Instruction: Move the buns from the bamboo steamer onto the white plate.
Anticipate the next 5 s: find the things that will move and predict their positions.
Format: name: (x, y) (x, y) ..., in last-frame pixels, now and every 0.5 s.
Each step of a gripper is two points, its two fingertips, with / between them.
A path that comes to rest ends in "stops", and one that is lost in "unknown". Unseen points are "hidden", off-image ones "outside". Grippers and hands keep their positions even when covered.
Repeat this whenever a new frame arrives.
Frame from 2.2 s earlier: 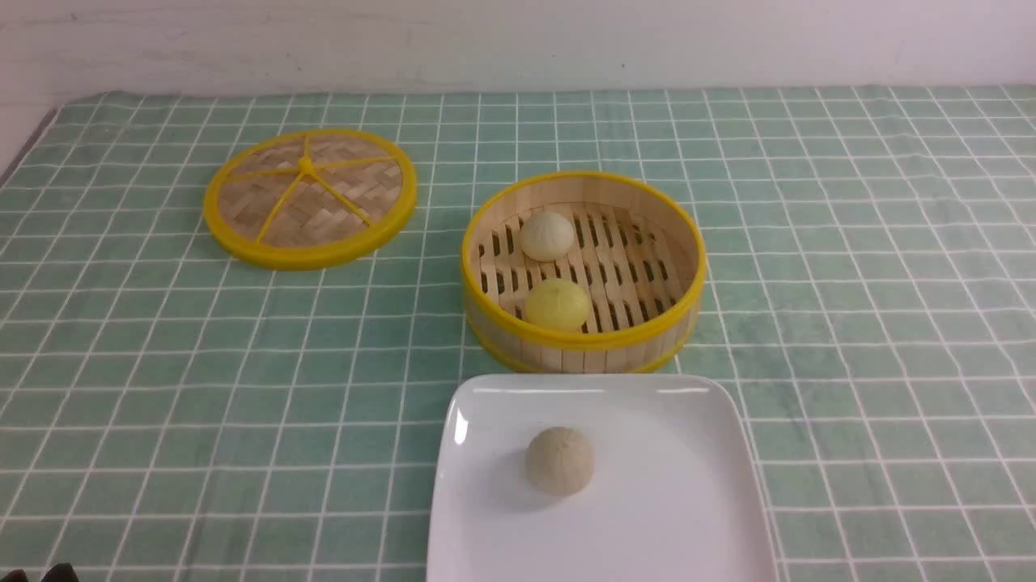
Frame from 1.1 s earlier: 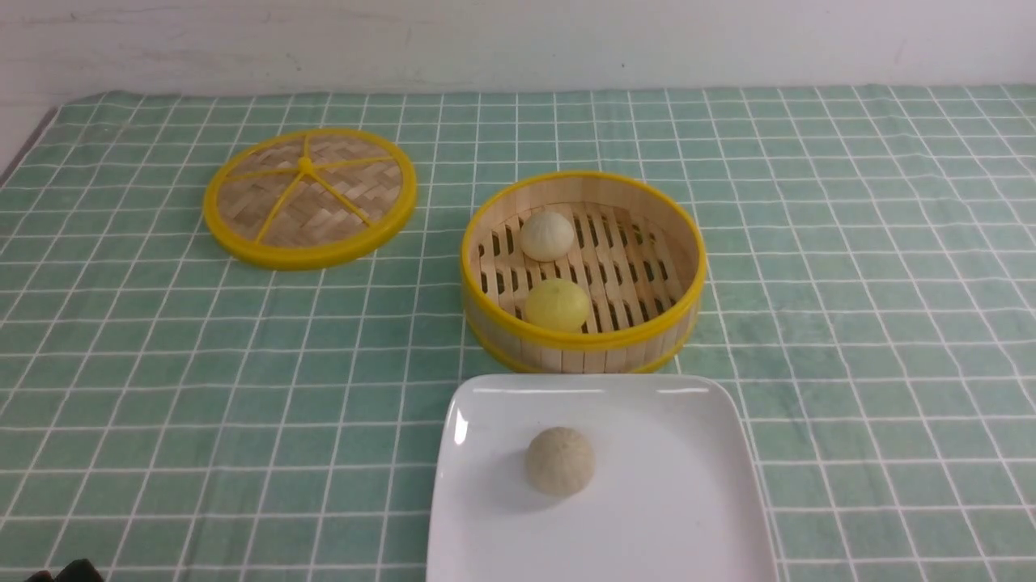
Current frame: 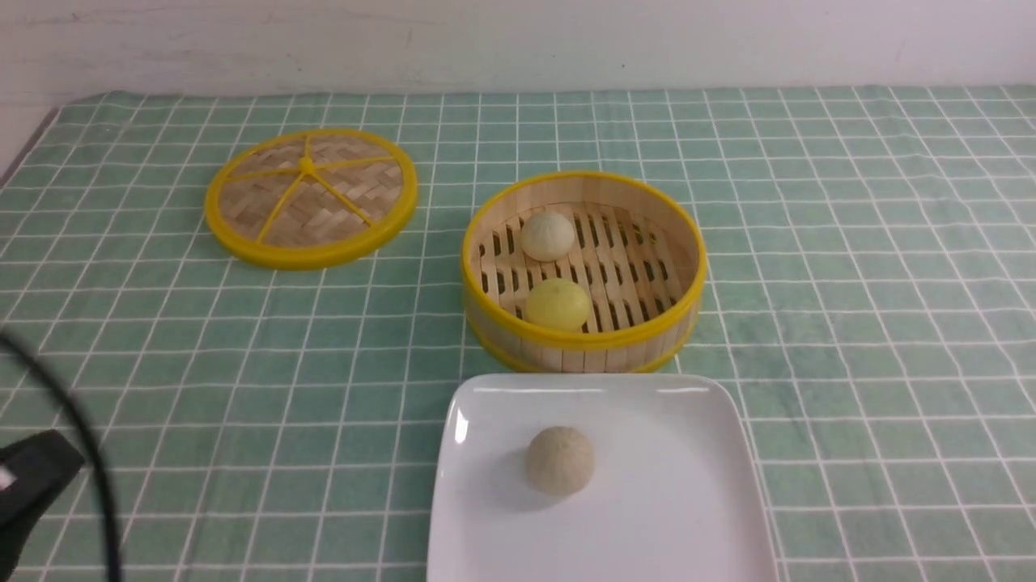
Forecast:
yellow bun: (557, 307) (557, 307) (557, 307) (554, 306) (508, 290) (520, 437) (590, 552) (605, 572) stops
white bun: (547, 234) (547, 234) (547, 234) hidden (547, 234) (547, 234) (547, 234) (547, 234) (547, 234) (548, 236) (541, 173)
robot's left gripper: (52, 450)/(52, 450) (278, 325)/(281, 324) (516, 263)/(561, 264) (547, 292)/(559, 294) (490, 144)/(493, 145) (521, 477)/(526, 478) (590, 520)/(625, 522) (583, 309)/(626, 310) (473, 182)/(474, 182) (515, 200)/(552, 198) (548, 231)/(552, 230)

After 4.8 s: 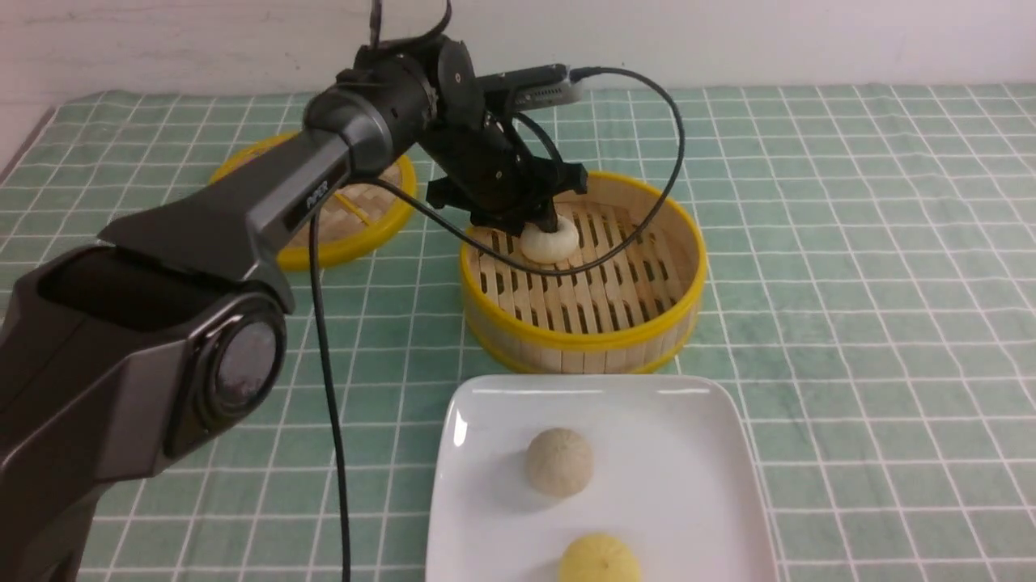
white bun: (549, 238) (530, 76) (439, 268) (520, 469) (581, 425) (612, 437) (617, 442) stops
robot's left gripper: (531, 230)/(556, 228) (541, 102)/(544, 102) (420, 348)/(424, 348) (512, 478)/(516, 478) (596, 346)/(602, 345) (600, 424)/(628, 417) (612, 381)/(659, 377) (495, 189)/(500, 189) (137, 409)/(137, 409) (238, 522)/(239, 522) (212, 516)/(214, 516)

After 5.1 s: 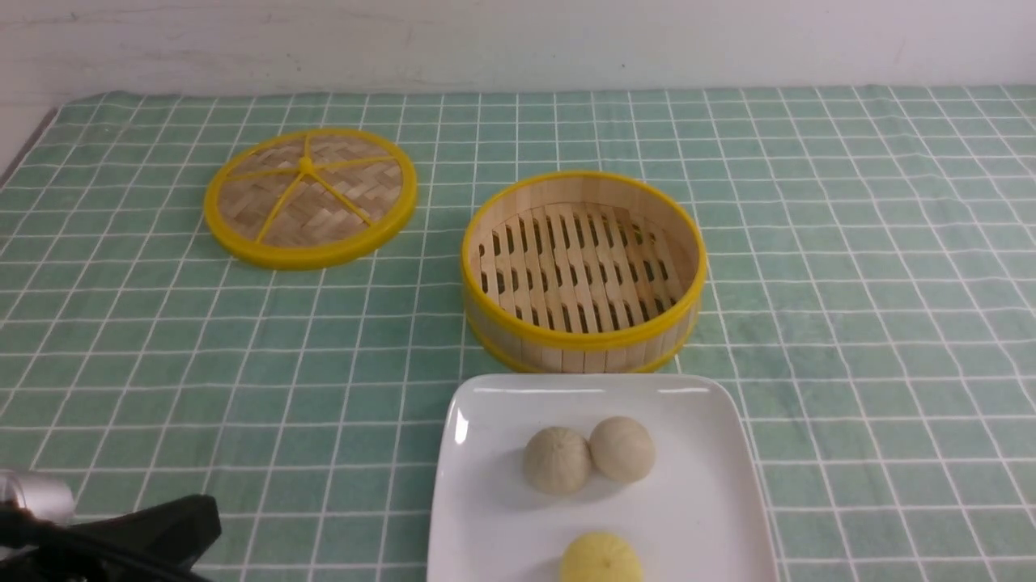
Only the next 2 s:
robot's left gripper: (208, 515)/(209, 516) (78, 527)/(81, 527) outside stops

